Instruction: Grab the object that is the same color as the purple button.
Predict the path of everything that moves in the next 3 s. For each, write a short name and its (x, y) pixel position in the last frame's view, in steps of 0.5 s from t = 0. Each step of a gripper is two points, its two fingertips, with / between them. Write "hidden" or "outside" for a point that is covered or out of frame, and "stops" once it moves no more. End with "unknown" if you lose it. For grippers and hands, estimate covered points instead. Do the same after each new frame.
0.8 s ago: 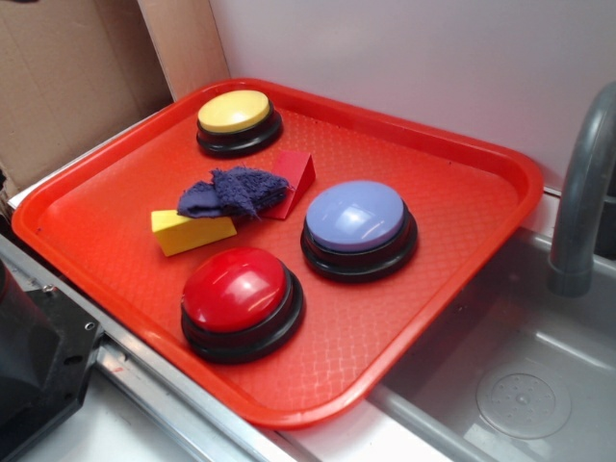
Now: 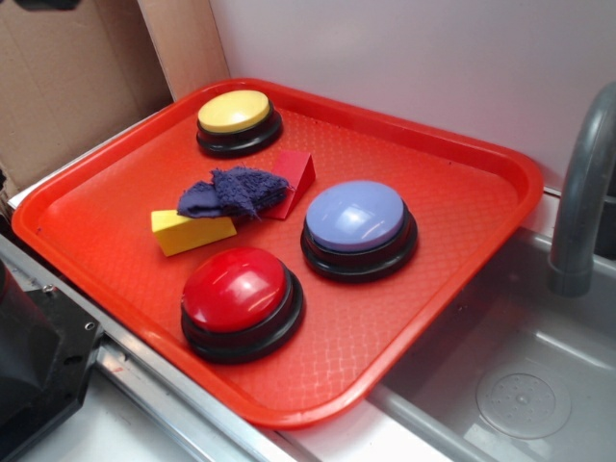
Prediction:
dark purple cloth: (232, 194) (232, 194) (232, 194) (232, 194) (232, 196) (237, 213) (228, 212)
yellow wedge block: (191, 229) (191, 229) (191, 229) (191, 229) (190, 232) (180, 255) (170, 258)
red wedge block: (290, 185) (290, 185) (290, 185) (290, 185) (292, 185) (283, 173) (288, 172)
robot's right gripper: outside/(62, 9) (65, 66)/(145, 58) (128, 122)/(205, 108) (179, 183)/(251, 170) (199, 207)/(267, 194) (216, 212)/(263, 202) (220, 203)/(244, 198)

